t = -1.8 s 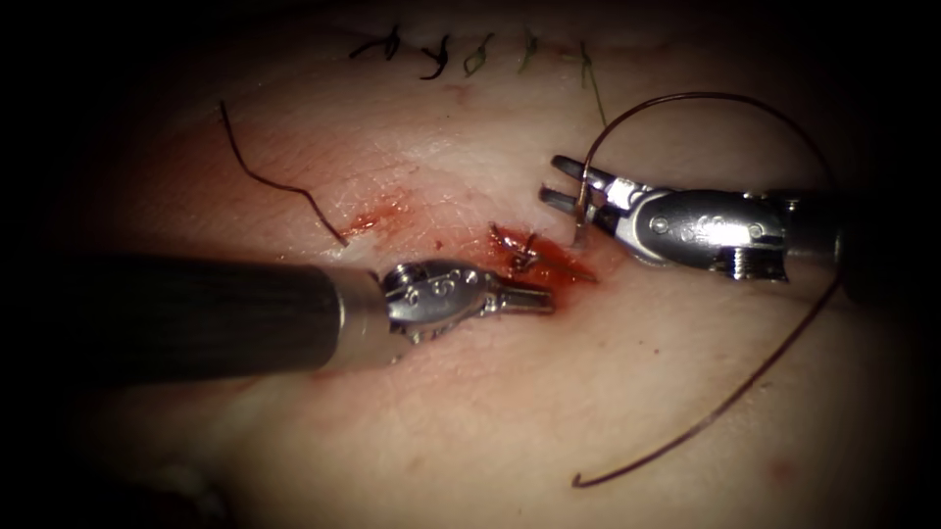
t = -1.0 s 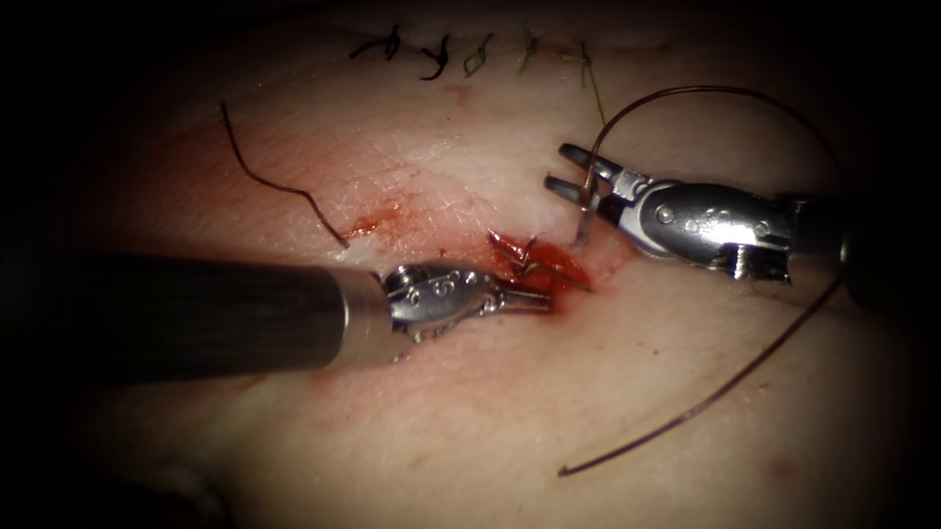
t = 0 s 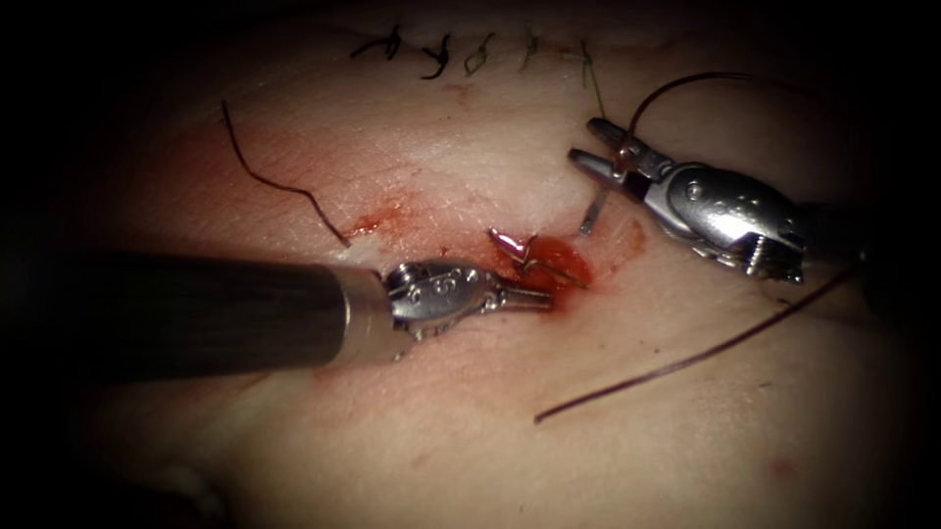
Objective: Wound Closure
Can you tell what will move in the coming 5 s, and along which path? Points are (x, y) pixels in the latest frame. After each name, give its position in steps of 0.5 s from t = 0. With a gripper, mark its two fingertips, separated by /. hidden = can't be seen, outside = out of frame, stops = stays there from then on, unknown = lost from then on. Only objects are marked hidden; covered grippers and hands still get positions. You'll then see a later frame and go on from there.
curved suture needle: (591, 217) (586, 218) (581, 219) (576, 228) (562, 241) (557, 261) (556, 281) (560, 297) (555, 277) (553, 273) (551, 269)
long brown suture thread: (772, 232) (779, 216) (787, 200) (779, 198) (706, 154) (612, 120) (557, 104) (605, 126) (592, 121) (577, 110) (562, 98)
right gripper: (591, 123)/(570, 154) (590, 116)/(568, 144) (588, 109)/(566, 134) (584, 121)/(563, 141) (541, 165)/(528, 182) (528, 205)/(519, 217) (523, 235)/(518, 244) (538, 245)/(528, 259) (548, 210)/(522, 237) (548, 193)/(531, 216) (548, 176)/(540, 195)

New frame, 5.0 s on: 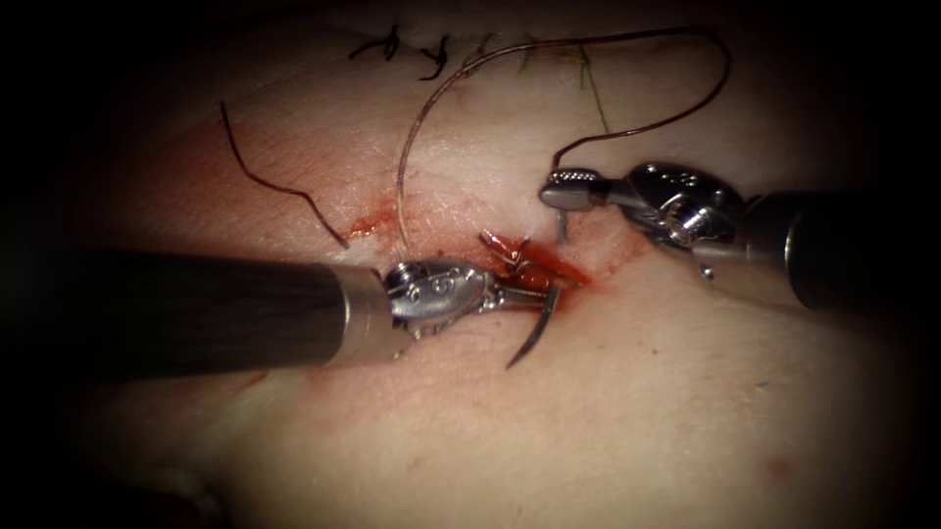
curved suture needle: (551, 269) (553, 273) (541, 297) (542, 288) (542, 280) (541, 277) (533, 295) (498, 312) (535, 289) (546, 287) (546, 296)
long brown suture thread: (562, 98) (606, 122) (581, 148) (598, 136) (615, 123) (618, 111) (562, 98) (445, 115) (577, 124) (583, 157) (582, 177)
short brown suture strand: (273, 182) (273, 182) (273, 182) (272, 182) (270, 181) (269, 181) (269, 181) (242, 249) (232, 272) stops
left gripper: (548, 294)/(548, 306) (548, 295)/(548, 307) (545, 295)/(545, 309) (545, 287)/(547, 325) (544, 279)/(549, 342) (540, 280)/(546, 356) (522, 318)/(525, 359) (474, 357)/(475, 385) (507, 343)/(508, 373) (517, 344)/(518, 373) (519, 351)/(520, 381)
right gripper: (548, 176)/(540, 195) (562, 179)/(553, 198) (551, 201)/(541, 220) (586, 205)/(572, 233) (621, 209)/(602, 245) (649, 212)/(627, 255) (652, 215)/(632, 258) (650, 226)/(633, 272) (610, 273)/(598, 330) (568, 261)/(563, 307) (547, 269)/(543, 303)

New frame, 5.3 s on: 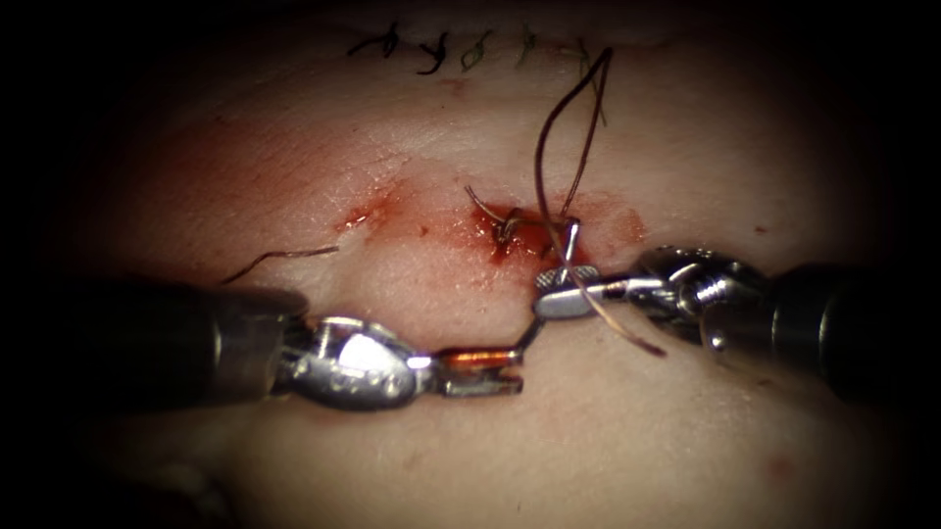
curved suture needle: (547, 303) (550, 312) (578, 312) (559, 312) (548, 307) (540, 303) (540, 303) (540, 303) (544, 303) (556, 290) (577, 242)
long brown suture thread: (587, 187) (603, 201) (651, 187) (613, 195) (523, 182) (451, 170) (456, 170) (456, 170) (450, 168) (484, 145) (575, 97)
left gripper: (522, 356)/(522, 385) (520, 366)/(520, 392) (553, 367)/(553, 395) (535, 367)/(538, 394) (534, 361)/(539, 388) (534, 356)/(540, 384) (535, 356)/(540, 384) (535, 357)/(540, 384) (511, 321)/(524, 398) (494, 304)/(508, 389) (499, 310)/(499, 326)
right gripper: (537, 279)/(534, 307) (540, 285)/(538, 304) (541, 264)/(534, 291) (557, 267)/(537, 295) (552, 256)/(527, 284) (547, 254)/(520, 284) (543, 253)/(510, 282) (525, 256)/(509, 276) (529, 245)/(517, 261) (542, 215)/(532, 229) (561, 142)/(551, 162)

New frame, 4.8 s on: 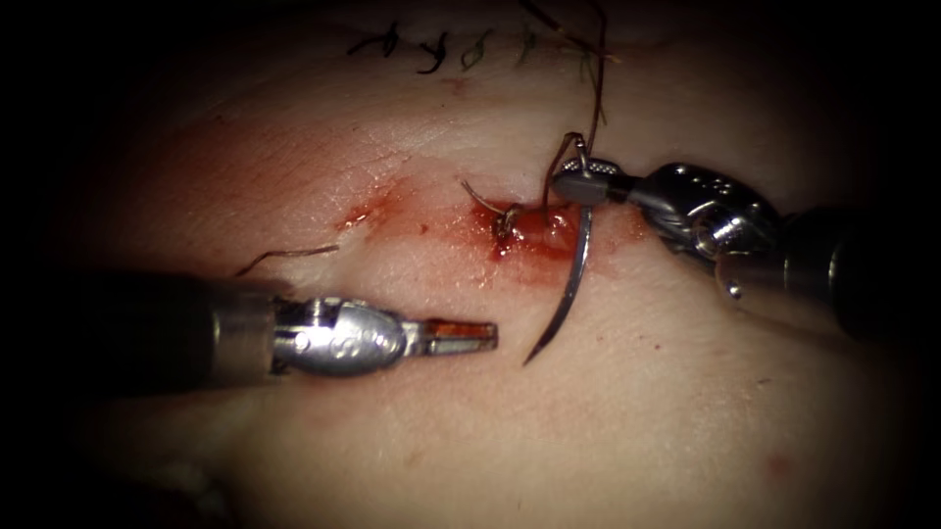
curved suture needle: (575, 262) (581, 212) (569, 168) (568, 159) (559, 147) (558, 149) (549, 157) (540, 165) (526, 203) (550, 187) (529, 187)
long brown suture thread: (570, 98) (582, 96) (568, 97) (564, 98) (562, 103) (559, 103) (559, 106) (559, 109) (551, 137) (559, 126) (543, 125)
left gripper: (496, 328)/(496, 344) (504, 284)/(504, 298) (518, 281)/(518, 295) (521, 266)/(521, 281) (528, 254)/(528, 269) (538, 248)/(538, 261) (537, 237)/(537, 250) (537, 226)/(535, 240) (526, 231)/(525, 244) (534, 254)/(534, 267) (532, 256)/(532, 269)
right gripper: (563, 166)/(553, 182) (557, 106)/(547, 131) (535, 62)/(525, 85) (533, 55)/(518, 81) (515, 51)/(499, 81) (515, 52)/(502, 85) (509, 61)/(495, 96) (503, 71)/(488, 107) (490, 116)/(479, 151) (516, 98)/(504, 131) (497, 98)/(488, 129)

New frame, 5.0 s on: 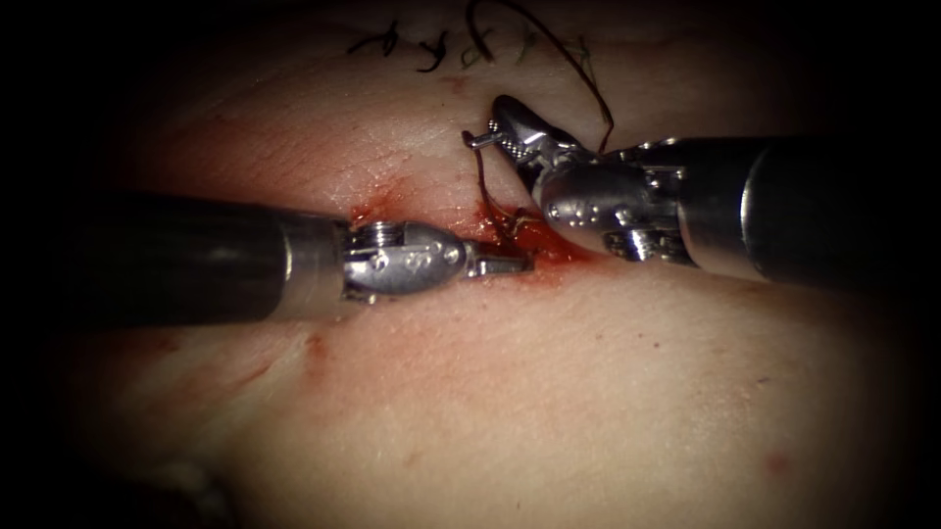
curved suture needle: (529, 187) (555, 153) (580, 137) (560, 148) (548, 162) (535, 166) (539, 170) (536, 175) (530, 182) stops
long brown suture thread: (543, 125) (558, 115) (572, 105) (564, 111) (553, 118) (544, 126) (545, 131) (545, 135) stops
left gripper: (532, 256)/(532, 269) (536, 242)/(536, 256) (543, 225)/(542, 237) (545, 217)/(543, 228) stops
right gripper: (497, 98)/(488, 129) (519, 63)/(508, 96) (542, 45)/(528, 81) (521, 58)/(506, 93) (510, 73)/(497, 109) (494, 81)/(484, 115) (500, 87)/(489, 118) (497, 95)/(486, 125) (492, 102)/(482, 133) (489, 109)/(480, 140) (493, 111)/(484, 142)

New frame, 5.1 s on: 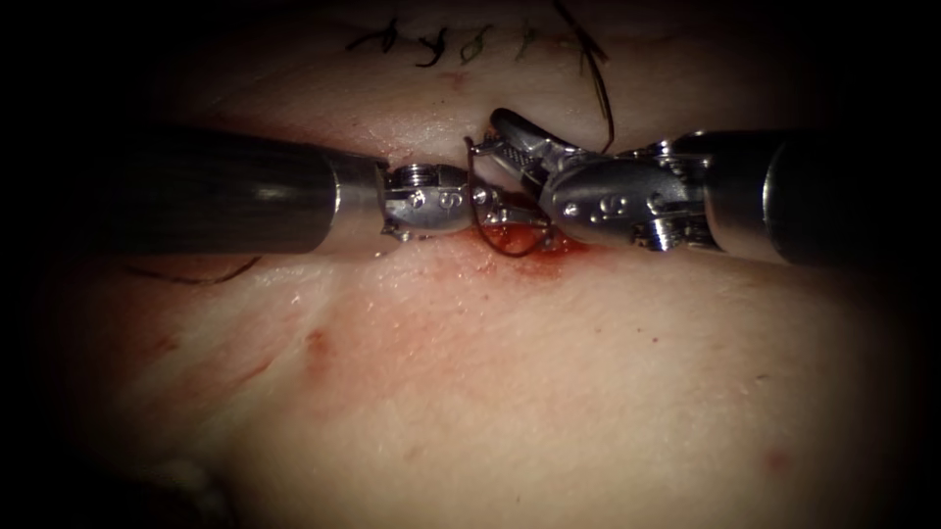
curved suture needle: (532, 188) (534, 187) (529, 215) (551, 203) (566, 190) (562, 192) (556, 193) (559, 187) (555, 184) (555, 182) (562, 186)
long brown suture thread: (548, 141) (548, 145) (543, 172) (538, 167) (537, 165) (538, 174) (538, 181) (543, 176) (529, 152) (528, 153) (526, 141)
left gripper: (550, 216)/(547, 228) (550, 216)/(547, 228) (545, 215)/(542, 227) (544, 215)/(542, 227) (536, 214)/(533, 227) (516, 238)/(513, 252) (493, 281)/(491, 295) (551, 291)/(550, 304) (526, 304)/(525, 318) (510, 313)/(508, 326) (520, 312)/(519, 325)
right gripper: (494, 112)/(485, 143) (498, 110)/(488, 141) (492, 142)/(482, 173) (518, 128)/(505, 158) (538, 115)/(524, 141) (534, 118)/(519, 143) (525, 119)/(510, 143) (532, 123)/(519, 147) (531, 115)/(516, 138) (528, 113)/(513, 136) (537, 114)/(520, 139)

